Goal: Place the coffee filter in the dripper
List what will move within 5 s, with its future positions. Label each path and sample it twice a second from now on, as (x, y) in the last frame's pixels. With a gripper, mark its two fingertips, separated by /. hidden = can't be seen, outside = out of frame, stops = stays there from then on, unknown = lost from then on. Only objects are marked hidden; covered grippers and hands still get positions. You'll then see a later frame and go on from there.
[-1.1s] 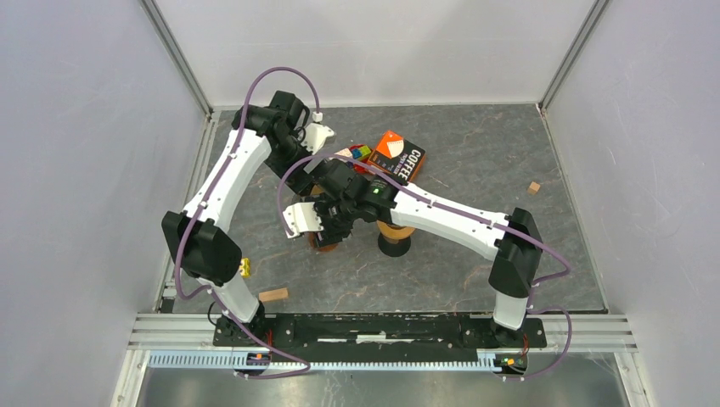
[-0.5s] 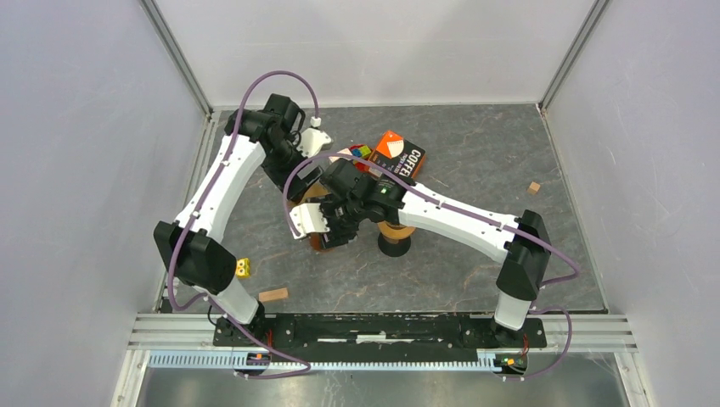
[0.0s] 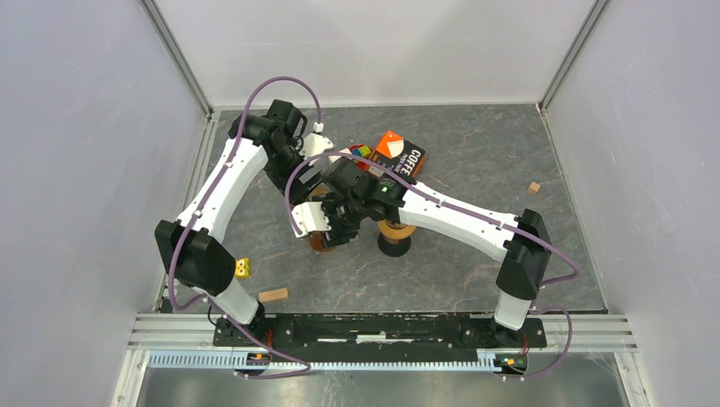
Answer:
robot's left gripper: (281, 182)/(300, 204) (281, 170)/(300, 193) (290, 173)/(307, 196) (292, 192)/(308, 214) (291, 196)/(307, 217) (290, 191)/(307, 213) (289, 184)/(306, 206) (289, 173)/(309, 194) (278, 132)/(309, 147) (266, 125)/(300, 135) (264, 122)/(298, 133)
robot's right gripper: (334, 238)/(326, 213) (332, 234)/(323, 208) (331, 237)/(322, 210) (332, 238)/(323, 212) (335, 241)/(326, 216) (333, 237)/(323, 210) (333, 237)/(324, 209) (335, 230)/(327, 200) (381, 151)/(398, 118) (438, 119)/(473, 95) (441, 120)/(476, 97)

